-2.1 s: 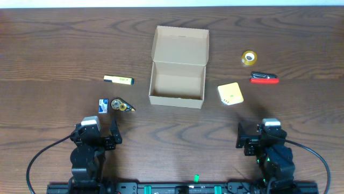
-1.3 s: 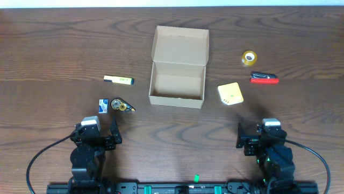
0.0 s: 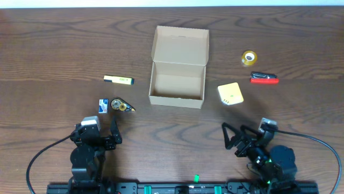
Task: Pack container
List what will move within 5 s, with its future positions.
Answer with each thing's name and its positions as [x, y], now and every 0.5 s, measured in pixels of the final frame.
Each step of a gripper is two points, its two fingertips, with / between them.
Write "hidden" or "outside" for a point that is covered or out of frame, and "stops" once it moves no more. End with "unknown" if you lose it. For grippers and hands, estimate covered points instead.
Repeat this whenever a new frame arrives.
yellow notepad: [231, 94] [231, 94] [231, 94] [231, 94] [231, 94] [232, 92] [226, 64] [186, 59] [172, 77] [169, 84] [171, 83]
robot's right gripper: [224, 125]/[241, 126] [221, 117]/[246, 115] [221, 93]/[245, 87] [220, 95]/[243, 89] [220, 92]/[237, 86] [220, 93]/[238, 89] [216, 57]/[237, 53] [169, 49]/[190, 44] [159, 69]/[180, 73] [158, 75]/[178, 81] [162, 70]/[182, 76]

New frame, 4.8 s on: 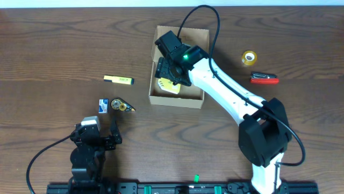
yellow notepad: [171, 83] [170, 82] [168, 84] [166, 86] [166, 87] [165, 89] stops
robot's right gripper: [161, 72]/[181, 78] [161, 72]/[180, 77] [157, 76]/[177, 79] [156, 80]/[176, 82] [157, 81]/[176, 83] [155, 81]/[178, 84] [159, 75]/[177, 78] [220, 64]/[246, 80] [250, 59]/[266, 86] [254, 77]/[263, 105] [265, 70]/[271, 94]

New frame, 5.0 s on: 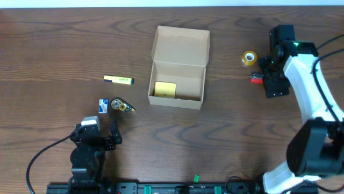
red and black stapler: [264, 78] [264, 78] [264, 78] [263, 79] [234, 56] [190, 52] [175, 54] [157, 71] [158, 75] [159, 80] [159, 81]
open cardboard box: [179, 68] [179, 68] [179, 68] [179, 68] [179, 68] [162, 67] stops
robot's right gripper: [265, 70]/[271, 94] [262, 69]/[266, 88] [262, 68]/[263, 84] [262, 77]/[262, 83] [242, 55]/[242, 61] [190, 49]/[191, 56] [172, 52]/[175, 58] [155, 68]/[158, 74] [156, 73]/[159, 79] [156, 79]/[159, 85] [154, 77]/[161, 88]

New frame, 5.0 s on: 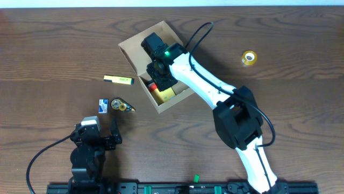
yellow notepad: [164, 94] [164, 94] [164, 94] [164, 94] [164, 94] [163, 93] [160, 89] [162, 89] [172, 95] stops
red and black stapler: [159, 81] [159, 81] [158, 82] [158, 82] [158, 82] [158, 81] [158, 79] [165, 77] [174, 84] stops
open cardboard box: [161, 67] [161, 67] [161, 67] [161, 67] [161, 67] [161, 66] [163, 63] [174, 65] [183, 72] [187, 70] [187, 70]
robot's right gripper: [154, 77]/[161, 88] [159, 83]/[159, 83] [180, 72]/[183, 76] [191, 68]/[209, 80] [186, 56]/[207, 58] [184, 64]/[201, 61] [191, 69]/[192, 69] [202, 80]/[202, 80] [212, 82]/[213, 82] [203, 71]/[221, 72] [229, 53]/[255, 62]

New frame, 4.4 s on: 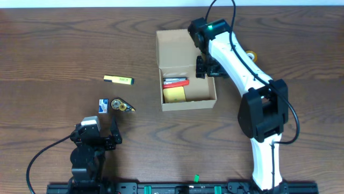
yellow tape roll: [249, 58] [249, 58] [249, 58] [249, 58] [249, 58] [249, 58] [249, 58] [251, 58] [254, 60] [255, 59] [256, 58]
robot's right gripper: [206, 77]/[223, 78] [222, 55]/[249, 62] [252, 37]/[273, 56] [251, 43]/[267, 61] [242, 51]/[258, 68] [246, 45]/[259, 63] [242, 51]/[252, 68] [246, 53]/[253, 70] [247, 63]/[253, 77] [247, 50]/[259, 68] [256, 43]/[269, 62]

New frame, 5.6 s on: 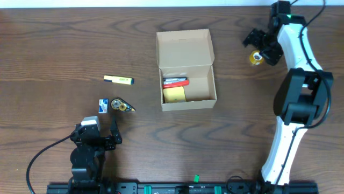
yellow tape roll: [257, 57] [257, 57] [257, 57] [257, 57] [256, 57] [242, 54] [225, 51] [208, 47] [199, 67] [197, 79] [199, 79]
robot's right gripper: [246, 47]/[265, 61] [246, 57]/[269, 64] [247, 49]/[270, 51] [248, 51]/[271, 53] [246, 55]/[267, 59] [251, 56]/[262, 58] [242, 57]/[253, 61] [204, 37]/[217, 40] [191, 65]/[205, 68] [192, 79]/[205, 83] [192, 79]/[205, 79]

